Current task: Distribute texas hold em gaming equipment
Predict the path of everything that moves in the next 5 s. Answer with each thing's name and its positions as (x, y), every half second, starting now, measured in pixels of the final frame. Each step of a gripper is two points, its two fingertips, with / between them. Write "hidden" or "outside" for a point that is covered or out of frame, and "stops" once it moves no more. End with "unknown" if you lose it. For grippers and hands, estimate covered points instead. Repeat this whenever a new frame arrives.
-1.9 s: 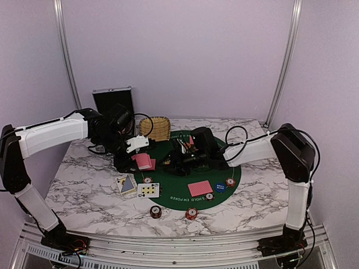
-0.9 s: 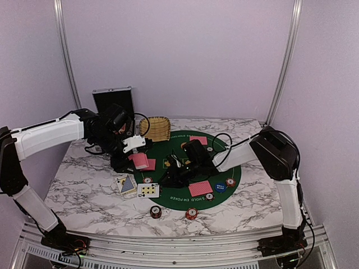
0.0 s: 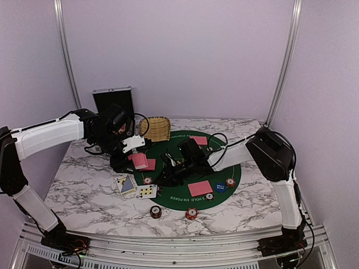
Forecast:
eight of spades card: (146, 191) (146, 193) (139, 202) (128, 214) (116, 227) (114, 229) stops
robot's right gripper: (154, 183)/(156, 184) (152, 188)/(152, 188) (158, 184)/(158, 184) (131, 191)/(135, 194) (147, 179)/(154, 185) (146, 161)/(151, 171) (139, 159)/(144, 169) (129, 163)/(136, 173) (136, 162)/(142, 169) (142, 161)/(146, 166) (147, 160)/(150, 164)

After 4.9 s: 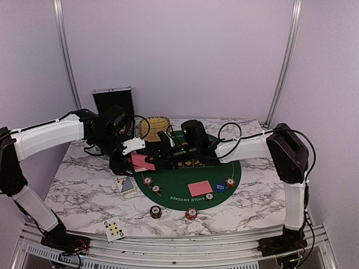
red-backed playing card: (143, 161) (144, 161) (156, 154) (154, 154) (151, 156) (150, 158) (150, 158) (150, 158) (150, 158) (150, 158) hidden
robot's right gripper: (146, 160)/(149, 164) (152, 160)/(152, 160) (165, 151)/(165, 151) (162, 151)/(162, 151) (157, 152)/(158, 153) (155, 154)/(160, 159) (158, 152)/(170, 159) (157, 148)/(167, 158) (145, 152)/(152, 163) (137, 159)/(144, 170) (126, 162)/(133, 173)

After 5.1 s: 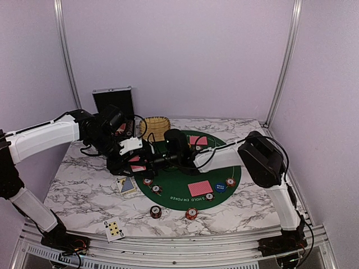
red-backed playing card: (135, 162) (136, 163) (141, 163) (146, 162) (157, 157) (176, 147) (198, 135) (205, 132) (204, 136) (203, 139) hidden
robot's right gripper: (125, 163)/(131, 174) (128, 164)/(134, 173) (137, 162)/(142, 170) (146, 161)/(148, 165) (158, 154)/(158, 155) (186, 133)/(186, 134) (207, 125)/(208, 126) (207, 130)/(209, 133) (208, 131)/(217, 138) (207, 119)/(222, 126) (178, 145)/(192, 152)

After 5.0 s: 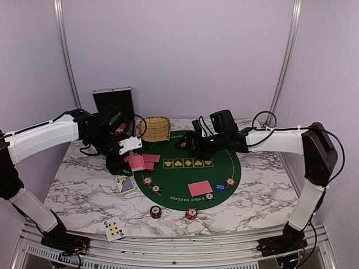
red-backed playing card: (134, 161) (134, 161) (135, 161) (136, 161) (137, 161) (139, 161) (141, 162) (149, 162) (164, 165) (190, 172) (193, 178)
robot's right gripper: (174, 147)/(188, 155) (152, 161)/(164, 170) (144, 161)/(154, 171) (138, 159)/(146, 169) (127, 158)/(135, 169) (130, 162)/(137, 171) (140, 160)/(143, 165) (147, 160)/(148, 162) (158, 158)/(158, 159) (189, 170)/(189, 171) (201, 182)/(203, 183)

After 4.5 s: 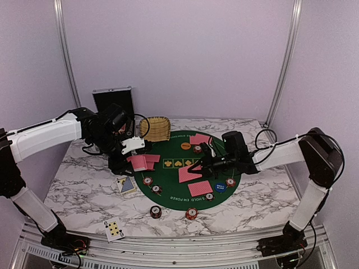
red-backed playing card: (190, 173) (193, 178) (197, 183) (199, 188) stops
red-backed five of spades card: (137, 162) (137, 162) (137, 162) (137, 161) (137, 161) (137, 161) (137, 161) (138, 161) (140, 161) (147, 160) (155, 159)
robot's right gripper: (189, 170)/(189, 171) (201, 182)/(203, 183) (204, 178)/(212, 181) (199, 160)/(213, 164) (167, 154)/(176, 164) (147, 157)/(153, 168) (135, 159)/(141, 170) (130, 163)/(136, 173) (138, 162)/(142, 170) (145, 161)/(146, 163) (157, 161)/(157, 161)

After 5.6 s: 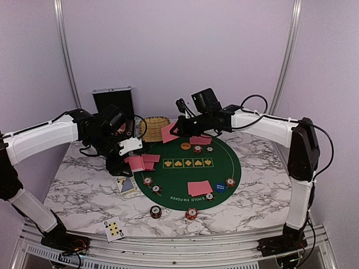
red-backed five of spades card: (170, 132) hidden hidden hidden (171, 165) (171, 165) (171, 165) hidden (171, 165) stops
robot's right gripper: (171, 133)/(171, 133) (174, 148)/(174, 148) (173, 160)/(174, 158) (170, 172)/(175, 163) (174, 163)/(185, 153) (168, 151)/(183, 153) (152, 169)/(164, 178) (144, 164)/(151, 176) (135, 164)/(141, 176) (127, 165)/(131, 177) (133, 165)/(136, 173)

